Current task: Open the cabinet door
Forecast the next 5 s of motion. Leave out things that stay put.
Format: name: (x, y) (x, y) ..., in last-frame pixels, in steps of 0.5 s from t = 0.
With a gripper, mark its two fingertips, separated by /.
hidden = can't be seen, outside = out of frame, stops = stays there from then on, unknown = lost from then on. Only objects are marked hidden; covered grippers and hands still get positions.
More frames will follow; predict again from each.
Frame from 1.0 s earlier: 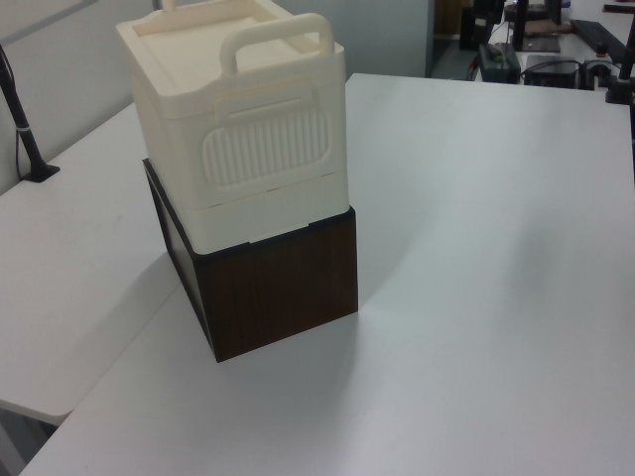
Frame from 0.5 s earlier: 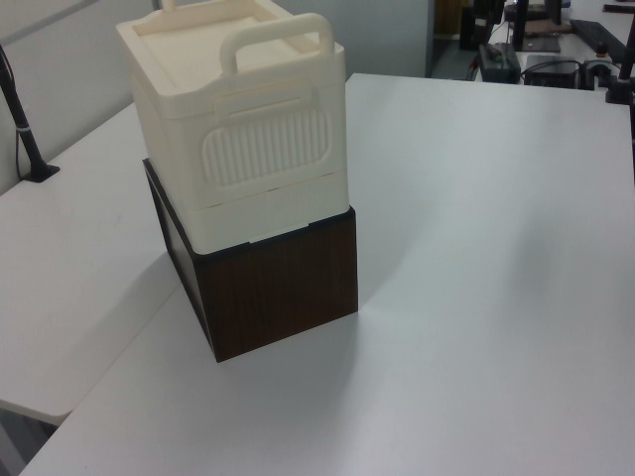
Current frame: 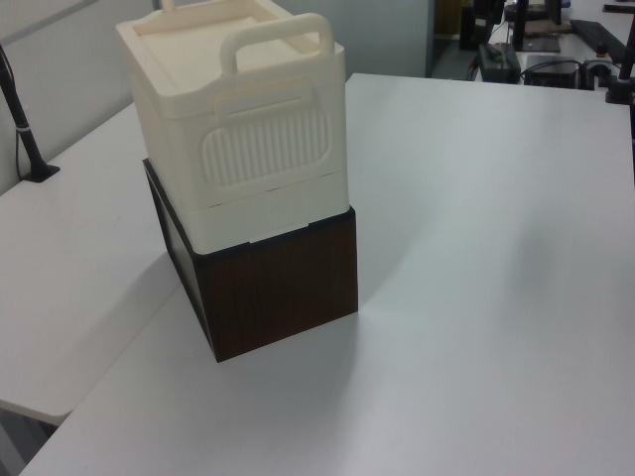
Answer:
cream plastic cabinet door: hidden hidden hidden hidden hidden hidden hidden hidden hidden (315, 96) (330, 90)
gripper: (494, 23)/(480, 39) (488, 29)/(484, 45) (472, 40)/(483, 57) (440, 61)/(449, 67) (383, 81)/(390, 87) (354, 89)/(361, 97) (343, 93)/(351, 101) (334, 100)/(338, 105) (337, 102)/(340, 105) (362, 98)/(365, 100) (396, 83)/(398, 85)

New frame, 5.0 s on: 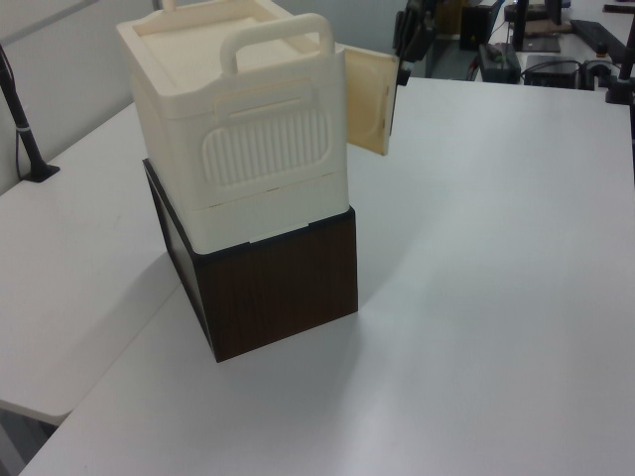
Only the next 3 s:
cream plastic cabinet door: (330, 89) (345, 75) (343, 67) (339, 63) stops
gripper: (397, 82)/(399, 84) (425, 61)/(428, 66) (448, 32)/(446, 42) (492, 10)/(489, 18) (500, 20)/(487, 32) (494, 31)/(482, 43) (487, 35)/(478, 48)

